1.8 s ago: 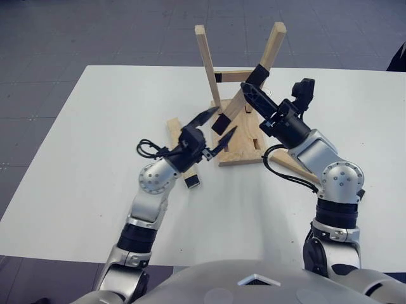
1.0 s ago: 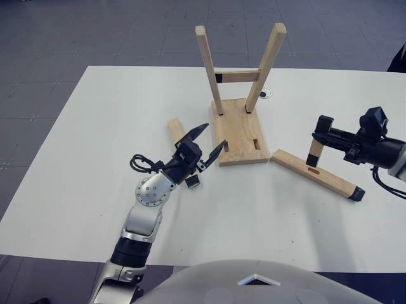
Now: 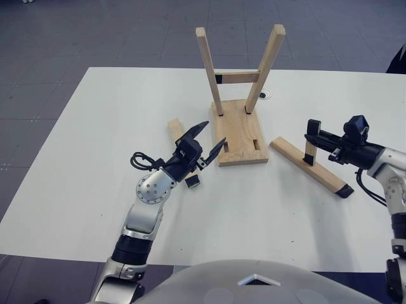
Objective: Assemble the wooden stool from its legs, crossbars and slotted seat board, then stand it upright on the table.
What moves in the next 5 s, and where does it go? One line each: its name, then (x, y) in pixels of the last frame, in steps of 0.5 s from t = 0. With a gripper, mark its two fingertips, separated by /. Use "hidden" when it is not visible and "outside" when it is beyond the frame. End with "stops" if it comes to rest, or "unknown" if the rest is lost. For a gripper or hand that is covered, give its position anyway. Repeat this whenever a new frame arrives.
short wooden crossbar with black ends: (311, 143) (320, 144) (303, 103) (277, 93) (264, 94) (268, 95) (287, 101) (326, 135) (316, 151) (318, 152) (318, 148)
slotted wooden leg: (311, 167) (319, 175) (302, 174) (302, 174) (303, 174) (302, 174) (302, 174) (302, 174) (303, 173) (305, 173) (307, 169)
left gripper: (209, 121)/(226, 137) (211, 121)/(228, 137) (215, 117)/(232, 134) (249, 119)/(265, 139) (253, 115)/(272, 133) (247, 120)/(265, 136) (234, 128)/(251, 142) (213, 125)/(230, 138) (210, 123)/(228, 135) stops
right gripper: (304, 136)/(311, 130) (312, 136)/(322, 134) (295, 87)/(303, 88) (269, 75)/(276, 76) (256, 75)/(263, 76) (262, 79)/(268, 80) (282, 91)/(289, 91) (318, 130)/(324, 127) (308, 146)/(314, 143) (310, 147)/(316, 144) (311, 142)/(318, 139)

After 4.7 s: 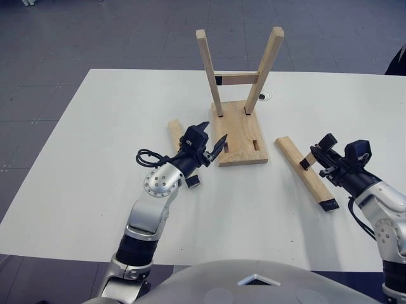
short wooden crossbar with black ends: (318, 152) (318, 145) (318, 138) stops
slotted wooden leg: (306, 173) (307, 166) (308, 159) stops
left gripper: (209, 122)/(227, 134) (209, 122)/(227, 134) (209, 122)/(227, 134) (209, 122)/(227, 134) (209, 123)/(227, 135) (208, 123)/(226, 135) (209, 124)/(226, 136) (209, 125)/(226, 137) (209, 126)/(226, 138) (207, 127)/(225, 139) (205, 129)/(223, 140)
right gripper: (310, 147)/(317, 144) (311, 139)/(319, 137) (311, 132)/(321, 129) (299, 141)/(321, 137) (313, 122)/(334, 118) (339, 46)/(360, 48) (319, 69)/(334, 70) (312, 79)/(325, 79) (319, 67)/(333, 67) (350, 64)/(365, 66) (349, 131)/(367, 130)

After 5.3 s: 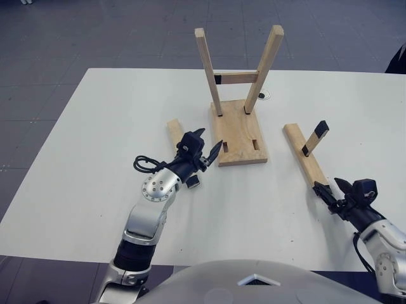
short wooden crossbar with black ends: (315, 139) (318, 138) (341, 89) (379, 15) hidden (251, 2) (244, 0) (235, 10) (235, 14) (235, 24) (199, 14)
slotted wooden leg: (308, 160) (308, 160) (318, 112) (309, 27) (254, 20) (215, 49) (208, 46) (188, 54) (189, 58) (187, 61) (166, 53)
left gripper: (205, 129)/(223, 140) (206, 129)/(223, 140) (203, 123)/(221, 135) (208, 109)/(223, 116) (224, 97)/(233, 97) (232, 93)/(237, 91) (233, 110)/(237, 108) (236, 84)/(233, 69) (233, 75)/(230, 66) (230, 77)/(230, 71) (200, 62)/(201, 57)
right gripper: (313, 184)/(334, 178) (306, 178)/(326, 174) (315, 141)/(335, 141) (311, 75)/(332, 78) (273, 71)/(290, 73) (249, 100)/(263, 98) (244, 98)/(259, 96) (233, 110)/(248, 107) (232, 113)/(246, 108) (233, 115)/(246, 109) (253, 123)/(264, 116)

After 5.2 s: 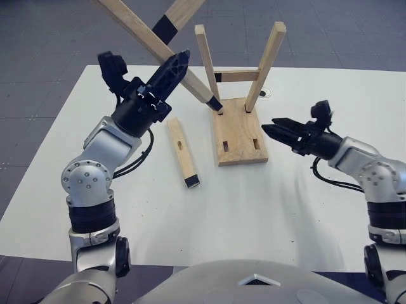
short wooden crossbar with black ends: (183, 9) (202, 28) (220, 47) (240, 60) (256, 100) (253, 102) (259, 107) (259, 112) (258, 117) (258, 121) (259, 122)
slotted wooden leg: (157, 49) (167, 53) (176, 57) (191, 65) (212, 106) (213, 111) (218, 117) (220, 121) (221, 125) (222, 129) (223, 132)
slotted seat board with two-leg frame: (240, 109) (242, 111) (243, 113) (244, 124) (245, 125) (245, 125) (245, 125) (243, 125) (240, 125) stops
left gripper: (187, 56)/(189, 51) (195, 69)/(202, 69) (203, 82)/(214, 87) (216, 91)/(230, 100) (225, 120)/(240, 134) (226, 122)/(240, 134) (230, 125)/(244, 138) (231, 129)/(244, 142) (231, 133)/(245, 145) (232, 136)/(245, 148) (233, 138)/(246, 150)
right gripper: (261, 126)/(272, 119) (260, 135)/(272, 124) (259, 144)/(272, 129) (264, 160)/(275, 142) (270, 148)/(289, 134) (283, 134)/(306, 125) (268, 120)/(289, 110) (272, 120)/(294, 110) (277, 120)/(300, 110) (280, 119)/(305, 110) (281, 117)/(305, 107)

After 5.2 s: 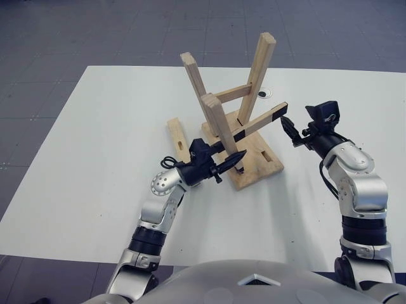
short wooden crossbar with black ends: (259, 122) (256, 116) (261, 121) (260, 126) (262, 135) (268, 152) (269, 155) (268, 156) (268, 156) (268, 156) (262, 155)
slotted wooden leg: (223, 133) (219, 125) (223, 129) (224, 134) (227, 140) (230, 154) (229, 155) (228, 155) (228, 155) (228, 155) (222, 154)
slotted seat board with two-leg frame: (239, 125) (239, 125) (239, 125) (238, 126) (239, 128) (249, 131) (253, 132) (252, 132) (252, 132) (252, 132) (249, 131)
left gripper: (233, 138)/(247, 150) (230, 132)/(243, 145) (233, 136)/(247, 149) (233, 141)/(246, 153) (235, 147)/(246, 159) (241, 155)/(246, 171) (242, 156)/(245, 173) (237, 157)/(242, 178) (215, 149)/(222, 174) (170, 35)/(198, 49) (214, 21)/(244, 29)
right gripper: (281, 117)/(306, 106) (280, 117)/(305, 108) (280, 119)/(305, 110) (281, 119)/(305, 110) (284, 120)/(307, 110) (294, 115)/(320, 108) (294, 113)/(320, 106) (293, 114)/(319, 107) (290, 121)/(316, 114) (278, 161)/(301, 148) (281, 155)/(303, 145)

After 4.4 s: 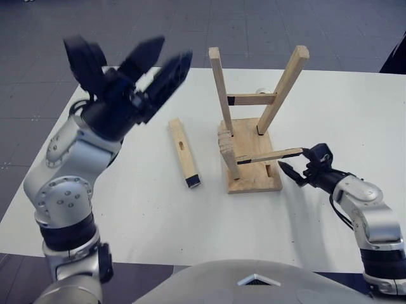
short wooden crossbar with black ends: (269, 156) (263, 155) (257, 154) (253, 152) (253, 149) (253, 147) stops
slotted wooden leg: (229, 155) (223, 154) (216, 153) (213, 152) stops
slotted wooden leg: (183, 153) (183, 153) (183, 153) (183, 153) (183, 153) (183, 153) (182, 152) (182, 152) (166, 144) (146, 134) (142, 114)
slotted seat board with two-leg frame: (252, 132) (249, 131) (246, 130) (242, 129) (239, 129) (237, 128) stops
left gripper: (164, 37)/(192, 51) (208, 23)/(237, 32) (252, 8)/(283, 12) (262, 20)/(293, 20) (220, 70)/(249, 70) (178, 120)/(205, 120) (163, 151)/(186, 152) (167, 169)/(184, 171) (153, 168)/(170, 169) (135, 161)/(152, 161) (131, 143)/(148, 143)
right gripper: (278, 161)/(301, 148) (280, 156)/(302, 145) (283, 151)/(304, 142) (284, 148)/(305, 140) (285, 148)/(306, 141) (285, 148)/(307, 141) (285, 147)/(307, 140) (284, 146)/(306, 139) (288, 145)/(311, 139) (293, 143)/(316, 139) (296, 133)/(319, 130)

